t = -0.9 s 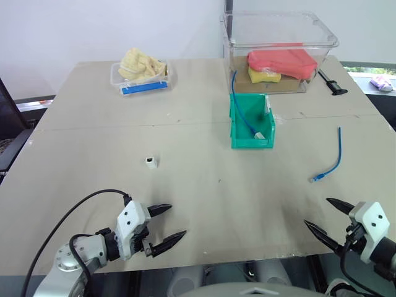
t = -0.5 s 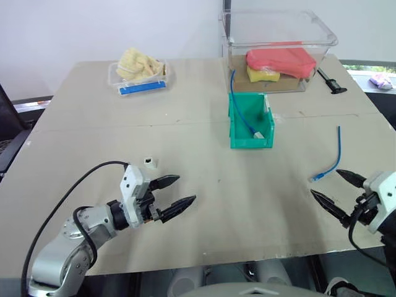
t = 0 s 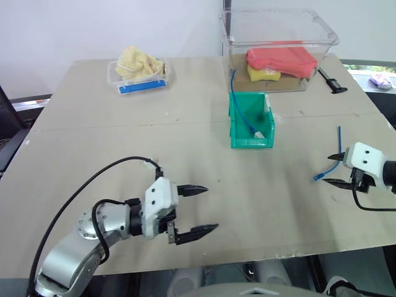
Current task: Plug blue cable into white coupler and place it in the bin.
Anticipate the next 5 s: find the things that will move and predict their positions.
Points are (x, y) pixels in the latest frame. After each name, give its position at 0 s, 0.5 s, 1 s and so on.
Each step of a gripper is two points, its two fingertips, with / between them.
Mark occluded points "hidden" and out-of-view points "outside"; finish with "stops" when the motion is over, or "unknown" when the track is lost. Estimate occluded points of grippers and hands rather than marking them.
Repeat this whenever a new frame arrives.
blue network cable: (336, 161) (341, 165) (280, 165) (278, 165) (279, 163) (284, 149) (290, 135) (291, 130) (294, 129) (292, 129) (295, 132)
left gripper: (209, 189)/(219, 225) (208, 186)/(220, 222) (201, 172)/(213, 199) (217, 166)/(227, 191) (234, 160)/(242, 182) (239, 153)/(244, 168) (244, 146)/(247, 155) (239, 142)/(243, 149) (207, 133)/(217, 150) (151, 143)/(161, 159) (147, 157)/(152, 167)
right gripper: (327, 157)/(322, 179) (316, 173)/(314, 178) (247, 171)/(246, 175) (262, 163)/(257, 193) (297, 170)/(278, 194) (278, 157)/(266, 172) (258, 145)/(254, 151) (255, 138)/(253, 140) (257, 140)/(255, 142) (257, 140)/(255, 142) (259, 143)/(257, 146)

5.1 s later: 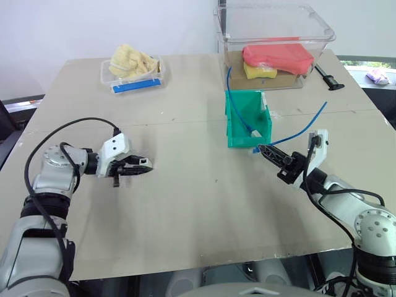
blue network cable: (296, 133) (304, 121) (287, 112) (261, 115) (234, 118) (234, 116) (235, 114) (222, 115) (202, 97) (220, 82) (234, 96)
white coupler: (146, 164) (175, 161) (210, 164) (223, 166) (236, 168) (236, 168) (236, 168) (232, 167) (239, 135) (255, 114) (256, 123)
left gripper: (148, 160)/(153, 169) (177, 157)/(183, 166) (211, 161)/(216, 170) (224, 164)/(228, 173) (237, 167)/(240, 175) (237, 167)/(240, 175) (237, 167)/(240, 175) (233, 165)/(237, 173) (243, 135)/(246, 140) (257, 104)/(263, 110) (238, 105)/(251, 116)
right gripper: (260, 144)/(257, 147) (265, 138)/(263, 140) (258, 142)/(255, 146) (249, 151)/(247, 155) (241, 160)/(238, 165) (239, 159)/(237, 165) (237, 159)/(235, 165) (250, 132)/(241, 156) (287, 142)/(264, 168) (299, 151)/(269, 170) (306, 147)/(275, 165)

